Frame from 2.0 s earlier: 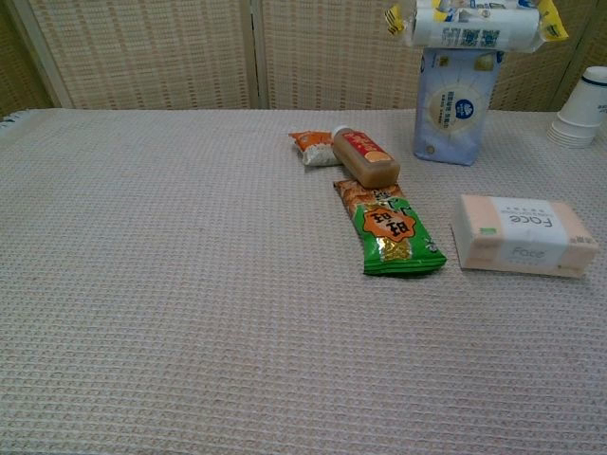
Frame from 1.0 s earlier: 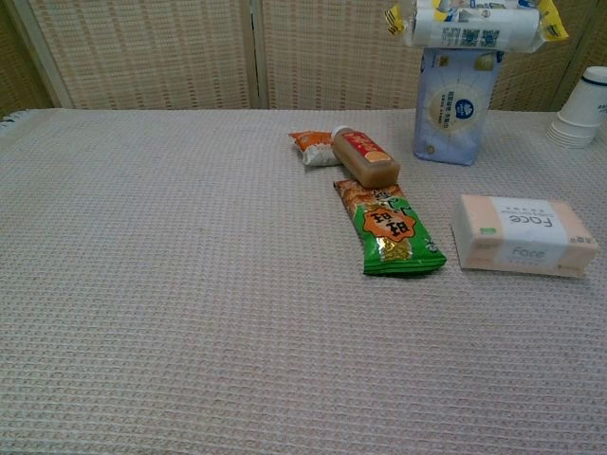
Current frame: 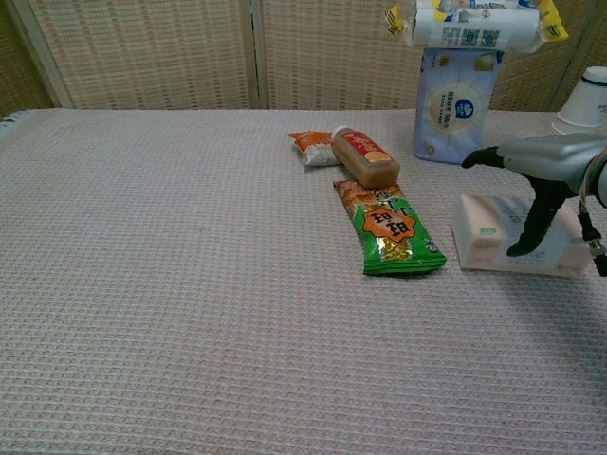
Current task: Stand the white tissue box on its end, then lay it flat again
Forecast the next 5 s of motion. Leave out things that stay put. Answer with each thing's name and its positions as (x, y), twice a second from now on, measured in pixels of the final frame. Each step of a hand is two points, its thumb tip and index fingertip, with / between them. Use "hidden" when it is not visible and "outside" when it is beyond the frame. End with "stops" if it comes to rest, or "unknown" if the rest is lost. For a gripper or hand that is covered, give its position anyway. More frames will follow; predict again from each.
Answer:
white and peach tissue pack: (524, 235) (524, 235) (530, 241) (497, 213) (477, 185) (511, 203) (510, 209) (497, 209) (504, 212) (512, 213) (515, 212)
black and silver robot hand: (509, 253)/(464, 165) (500, 266)/(464, 187) (497, 264)/(471, 200) (470, 229)/(456, 165) (470, 183)/(470, 118) (519, 199)/(511, 137) (517, 207)/(512, 145) (500, 208)/(501, 147) (510, 216)/(509, 153) (513, 231)/(527, 165) (523, 223)/(520, 146)

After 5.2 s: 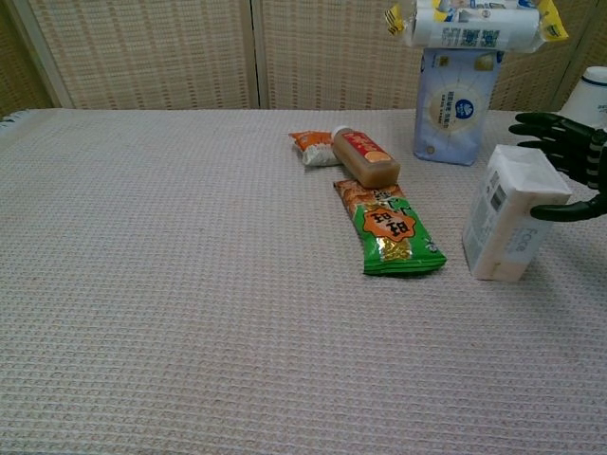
white and peach tissue pack: (515, 212) (515, 212) (515, 212) (515, 212) (513, 212) (514, 214) (513, 204) (469, 150) (487, 156) (493, 175) (496, 197)
black and silver robot hand: (532, 212)/(510, 129) (544, 167)/(532, 50) (539, 185)/(488, 68) (528, 196)/(466, 98) (544, 204)/(490, 114) (540, 208)/(494, 141) (537, 197)/(501, 139) (507, 143)/(490, 81) (532, 156)/(517, 93) (540, 179)/(523, 118) (545, 203)/(524, 143)

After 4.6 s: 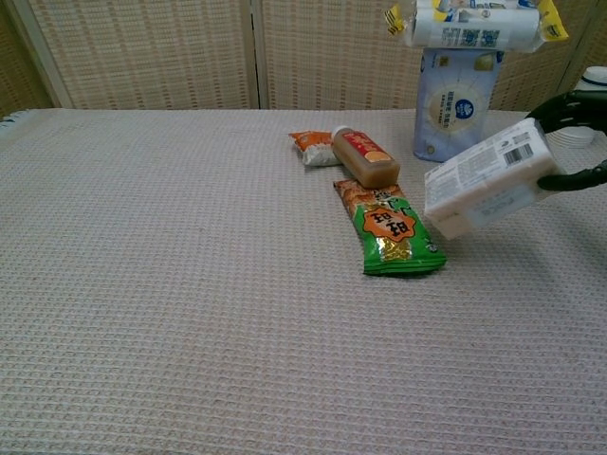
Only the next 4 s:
white and peach tissue pack: (492, 178) (496, 201) (506, 224) (533, 241) (545, 244) stops
black and silver robot hand: (540, 183)/(523, 122) (546, 208)/(525, 149) (557, 234)/(530, 176) (581, 262)/(546, 200) (593, 271)/(552, 206) (595, 273)/(551, 202) (605, 272)/(556, 183) (605, 263)/(582, 172) outside

